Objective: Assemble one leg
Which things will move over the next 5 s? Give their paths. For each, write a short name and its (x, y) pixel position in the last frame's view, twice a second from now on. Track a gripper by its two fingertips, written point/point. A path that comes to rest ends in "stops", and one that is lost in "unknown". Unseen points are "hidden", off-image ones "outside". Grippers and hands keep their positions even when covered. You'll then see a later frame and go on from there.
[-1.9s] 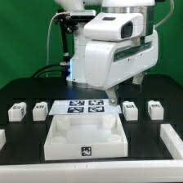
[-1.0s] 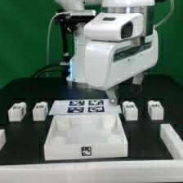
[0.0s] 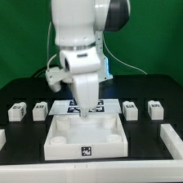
white square tabletop: (86, 137) (86, 137) (92, 138) (92, 139) (101, 142) (130, 146) (131, 147) (132, 147) stops
gripper: (82, 119)/(76, 107) (82, 130)/(79, 117) (81, 126)/(80, 121) (80, 124)/(80, 123) (87, 127)/(87, 125) (119, 131)/(119, 129) (119, 132)/(119, 130) (121, 139)/(117, 124) (120, 139)/(116, 124) (128, 117)/(130, 105) (146, 103)/(163, 95)

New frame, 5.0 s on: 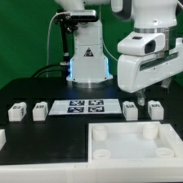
white table leg with tags: (156, 110) (156, 110) (156, 110) (156, 110) (156, 110) (156, 110) (157, 110) (157, 110) (159, 103) (159, 88) (158, 88)
gripper: (146, 103)/(163, 95) (148, 102)/(174, 98) (147, 101)/(173, 98) (148, 107)/(173, 104) (150, 112)/(174, 109) (150, 112)/(174, 109) (156, 111)/(167, 110) (156, 111)/(167, 110) (155, 102)/(167, 100) (156, 76)/(168, 73) (148, 70)/(162, 68)

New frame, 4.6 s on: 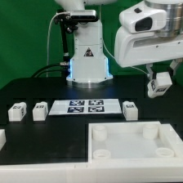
white table leg with tags: (159, 85) (158, 88) (158, 92) (157, 96) (160, 108) (163, 120) (165, 133) stops
gripper: (156, 78)/(168, 76) (142, 64)/(157, 62) (125, 60)/(141, 58) (148, 81)/(164, 79) (159, 103)/(175, 101) (155, 113)/(171, 111) (155, 119)/(171, 116) (155, 119)/(171, 116) (146, 121)/(180, 115) (146, 121)/(181, 115) (154, 117)/outside

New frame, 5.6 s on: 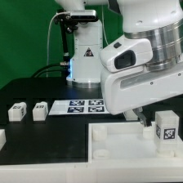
white square tabletop: (133, 147) (133, 147) (133, 147) (133, 147) (133, 147) (133, 147) (133, 147) (133, 147) (132, 147) (130, 147) (129, 147)
white table leg with tags: (167, 133) (166, 133) (164, 133) (162, 132) (164, 132) (166, 133) (168, 133) (165, 133) (161, 133) (161, 134) (164, 135)
gripper: (151, 125)/outside (152, 127)/outside (156, 125)/(174, 123) (158, 124)/(170, 127) (157, 123)/(173, 130) (149, 123)/outside (146, 131)/(181, 124) (155, 129)/(176, 127) (161, 127)/(175, 130) (163, 128)/(172, 133) (151, 126)/(181, 132)

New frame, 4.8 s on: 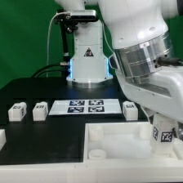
white square tabletop: (129, 147) (129, 147) (129, 147) (130, 147) (132, 147) stops
gripper: (158, 125)/(179, 136) (148, 129)/outside (142, 136)/(176, 126) (152, 132)/(169, 130) (157, 131)/(172, 133) (166, 128)/(173, 135) (157, 126)/(181, 136) (149, 127)/outside (146, 135)/(181, 127) (155, 132)/(172, 130) (156, 130)/(168, 134)

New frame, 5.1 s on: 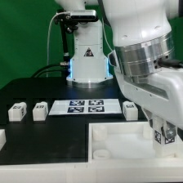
white table leg with tags: (164, 136) (166, 136) (166, 136) (166, 136) (166, 136) (166, 136) (167, 137) (166, 137) (166, 137) (166, 137) (168, 136)
gripper: (158, 129)/(168, 135) (161, 129)/(169, 135) (155, 128)/outside (150, 134)/outside (156, 134)/(180, 132) (160, 133)/(175, 136) (166, 132)/(172, 139) (166, 129)/(181, 142) (158, 131)/outside (154, 133)/outside (159, 132)/(181, 133)

